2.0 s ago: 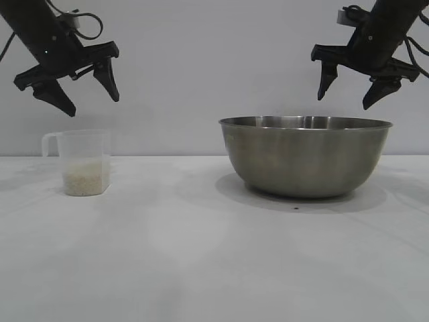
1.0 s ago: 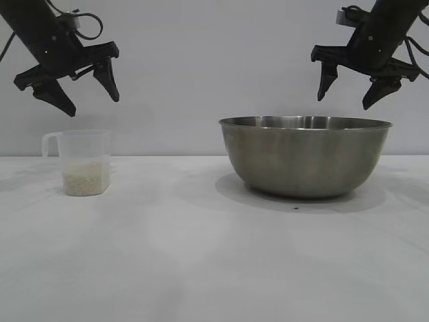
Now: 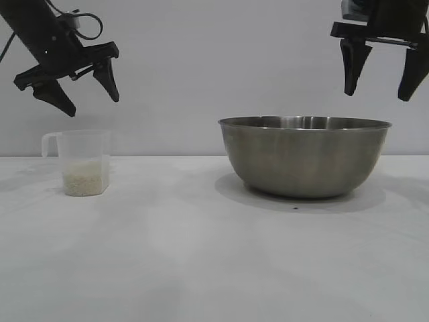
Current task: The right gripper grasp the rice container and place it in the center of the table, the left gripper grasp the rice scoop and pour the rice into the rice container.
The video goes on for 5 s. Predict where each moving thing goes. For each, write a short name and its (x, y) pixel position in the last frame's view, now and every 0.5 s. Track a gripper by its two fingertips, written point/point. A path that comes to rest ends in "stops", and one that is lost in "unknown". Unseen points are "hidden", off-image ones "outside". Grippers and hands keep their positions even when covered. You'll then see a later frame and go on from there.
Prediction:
stainless steel bowl: (306, 156) (306, 156) (297, 157) (276, 158) (255, 159) (237, 162) (231, 163) stops
right gripper: (349, 95)/(404, 100) (354, 120)/(397, 127) (358, 145)/(377, 149) (341, 142)/(352, 144) (318, 141)/(334, 145) (288, 143)/(328, 155) (289, 122)/(339, 136) (329, 83)/(379, 93) outside outside outside

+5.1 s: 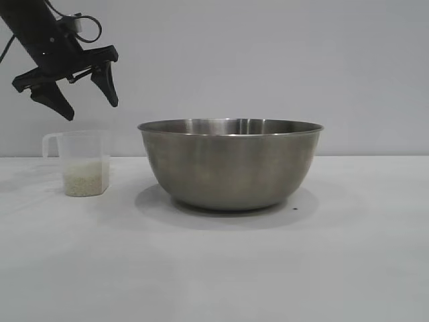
left gripper: (71, 120)/(115, 106) (70, 121)/(115, 107) (60, 113)/(105, 104) outside outside outside outside outside outside outside outside

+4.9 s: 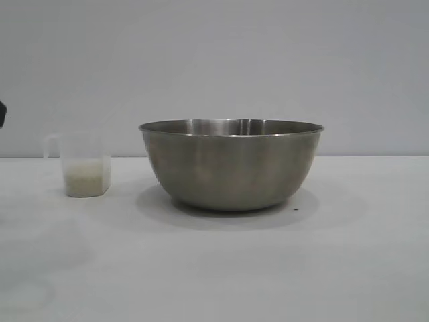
clear plastic measuring cup: (83, 162) (83, 162) (83, 162) (83, 162) (83, 162) (84, 162) (92, 163) (99, 163) (105, 156) (108, 116) (138, 51)
left gripper: outside outside (28, 140)/(21, 131) (38, 145)/(33, 136) (47, 143)/(42, 138) (52, 147)/(47, 142) (64, 150)/(60, 148) (74, 152)/(72, 149) (82, 138)/(79, 136) (87, 97)/(85, 95) (118, 31)/(116, 29)

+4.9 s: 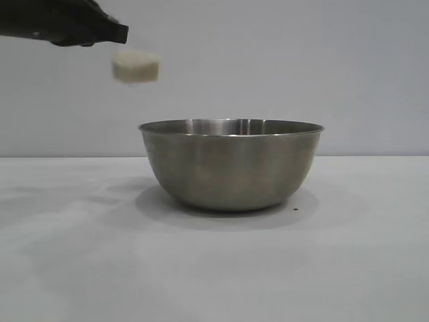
clear plastic measuring cup: (134, 51) (160, 49) (189, 49) (207, 58) (204, 61) (207, 63) (210, 66) (211, 51) (212, 40) (214, 37) (209, 32)
left gripper: (113, 33)/(110, 31) (149, 19)/(146, 17) (186, 11)/(183, 8) (208, 18)/(209, 10) (207, 27)/(211, 18) (212, 28)/(217, 19) (217, 29)/(223, 19) (222, 17)/(229, 8) (225, 5)/(230, 0) (226, 3)/(230, 0) outside

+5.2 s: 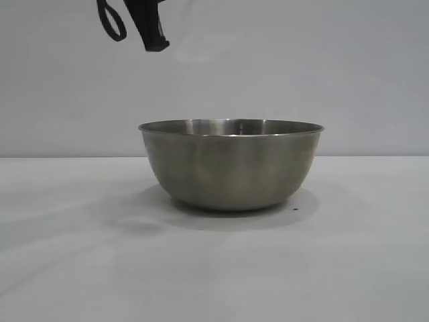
clear plastic measuring cup: (205, 29) (136, 30) (109, 74) (98, 115) (97, 145) (94, 158) (95, 165) stops
left gripper: outside (120, 9)/(116, 6) (95, 54)/(92, 52) (83, 97)/(79, 95) (76, 128)/(73, 126) (69, 142)/(65, 140) (67, 157)/(61, 152) (60, 150)/(47, 139) (28, 105)/(13, 96) outside outside

